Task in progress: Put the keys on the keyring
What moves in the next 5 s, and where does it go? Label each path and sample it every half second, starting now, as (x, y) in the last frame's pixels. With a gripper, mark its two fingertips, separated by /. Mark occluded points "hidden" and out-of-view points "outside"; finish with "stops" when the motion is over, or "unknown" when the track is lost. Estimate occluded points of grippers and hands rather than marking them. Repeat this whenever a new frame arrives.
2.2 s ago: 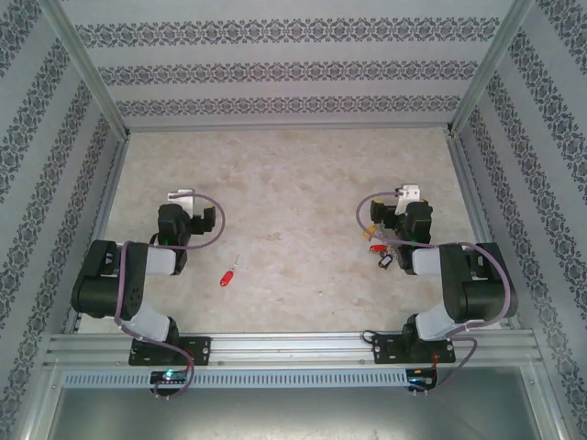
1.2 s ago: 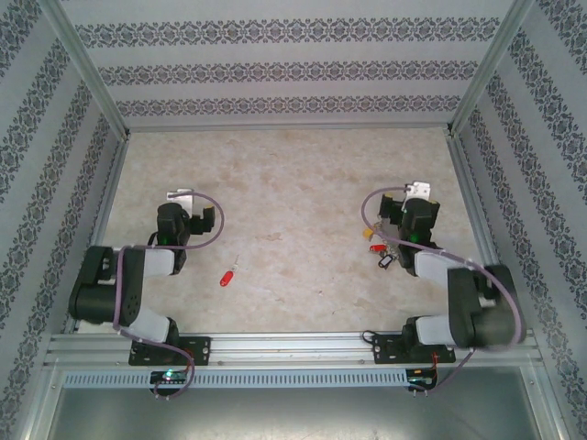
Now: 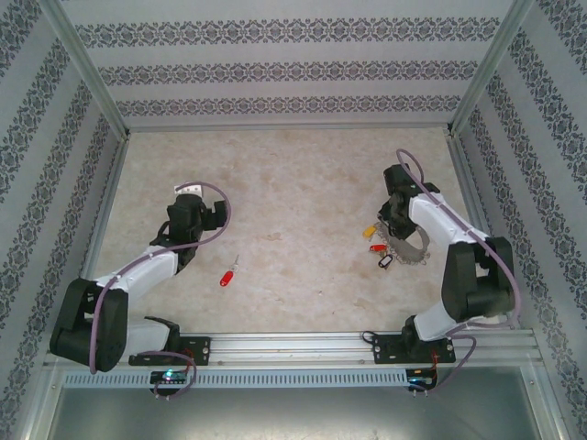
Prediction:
large metal keyring disc with tagged keys: (403, 237) (403, 237) (403, 237) (403, 237) (403, 237) (403, 237) (403, 237) (402, 237) (402, 237) (400, 237) (383, 234)
robot's left gripper: (186, 206)/(218, 204) (189, 200)/(221, 199) (188, 200)/(220, 199) (188, 199)/(220, 199) (188, 199)/(220, 199) (186, 199)/(219, 198) (185, 199)/(218, 198) (185, 200)/(217, 199) (183, 201)/(216, 200) (183, 201)/(216, 200) (200, 201)/(231, 208)
robot's right gripper: (390, 223)/(397, 231) (382, 226)/(389, 232) (385, 229)/(390, 233) (385, 231)/(390, 235) (388, 233)/(392, 236) (387, 229)/(392, 233) (384, 230)/(389, 235) (382, 230)/(390, 237) (383, 231)/(388, 235) (385, 233)/(386, 234) (373, 228)/(373, 228)

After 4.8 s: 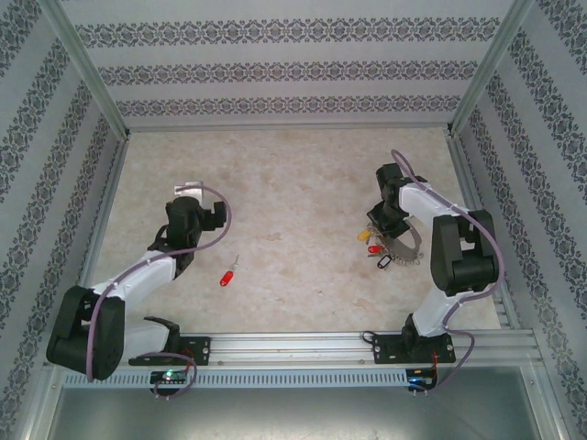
large metal keyring disc with tagged keys: (397, 237) (361, 228) (345, 227) (332, 226) (332, 226) (331, 226) (331, 226) (329, 227) (326, 231) (316, 223) (314, 219)
robot's left gripper: (185, 203)/(218, 202) (249, 191)/(272, 210) (282, 211)/(295, 235) (305, 221)/(311, 234) (310, 216)/(315, 226) (310, 218)/(314, 225) (312, 219)/(315, 224) (313, 219)/(314, 222) (313, 219)/(314, 220) (305, 207)/(305, 207) (304, 200)/(304, 201)
robot's right gripper: (382, 233)/(382, 233) (350, 216)/(350, 216) (325, 209)/(325, 209) (321, 222)/(321, 222) (320, 221)/(320, 221) (319, 221)/(319, 221) (319, 220)/(319, 220) (319, 220)/(319, 220) (322, 209)/(326, 221) (335, 180)/(346, 185) (323, 215)/(329, 209)

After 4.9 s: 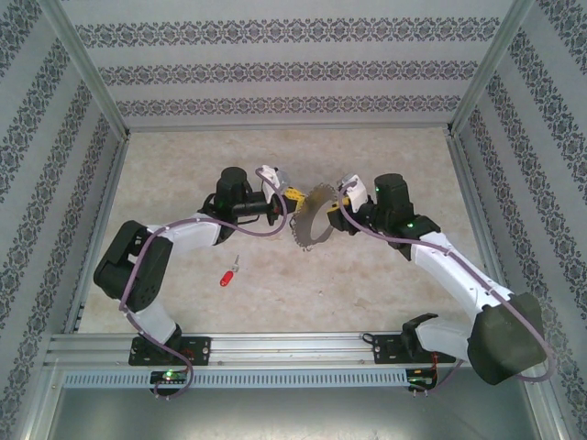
large metal keyring disc with tagged keys: (315, 217) (311, 224) (309, 234) (308, 235) (307, 235) (300, 225) (303, 232) stops
robot's left gripper: (303, 198)/(304, 199) (304, 203)/(304, 204) (306, 211)/(306, 211) (306, 211)/(306, 212) (305, 211)/(306, 212) (306, 212)/(307, 221) (303, 219)/(304, 227) (299, 227)/(301, 235) stops
robot's right gripper: (327, 212)/(333, 207) (315, 218)/(320, 209) (311, 218)/(314, 210) (309, 216)/(311, 211) (309, 213)/(309, 213) (312, 219)/(312, 219) (314, 225)/(314, 225) (307, 227)/(307, 227) (309, 226)/(309, 226) stops

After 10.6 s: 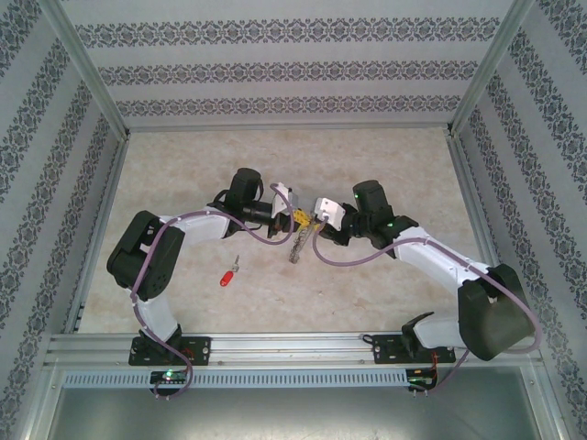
robot's left gripper: (308, 223)/(308, 223) (308, 224)/(308, 224) (306, 221)/(306, 222) (307, 221)/(307, 222) (308, 220)/(308, 220) (307, 220)/(307, 221) (305, 219)/(305, 220) (304, 217)/(304, 218) (302, 215)/(302, 216) (295, 214)/(297, 222) (271, 198)/(279, 209)
robot's right gripper: (315, 227)/(316, 222) (311, 222)/(312, 218) (312, 228)/(314, 222) (310, 227)/(312, 220) (309, 225)/(310, 221) (308, 222)/(309, 219) (307, 220)/(308, 217) (306, 220)/(307, 217) (305, 215)/(305, 215) (304, 216)/(304, 216) (298, 221)/(298, 221)

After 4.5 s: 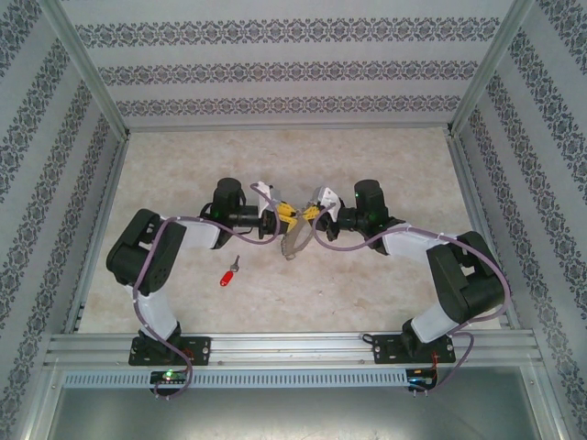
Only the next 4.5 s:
robot's left gripper: (295, 214)/(296, 222) (270, 198)/(278, 209) (221, 231)/(248, 225) (215, 271)/(235, 262) (226, 272)/(232, 270) (230, 271)/(239, 269) (233, 266)/(241, 265) (228, 267)/(240, 266) (227, 268)/(237, 267) (228, 269)/(233, 269)

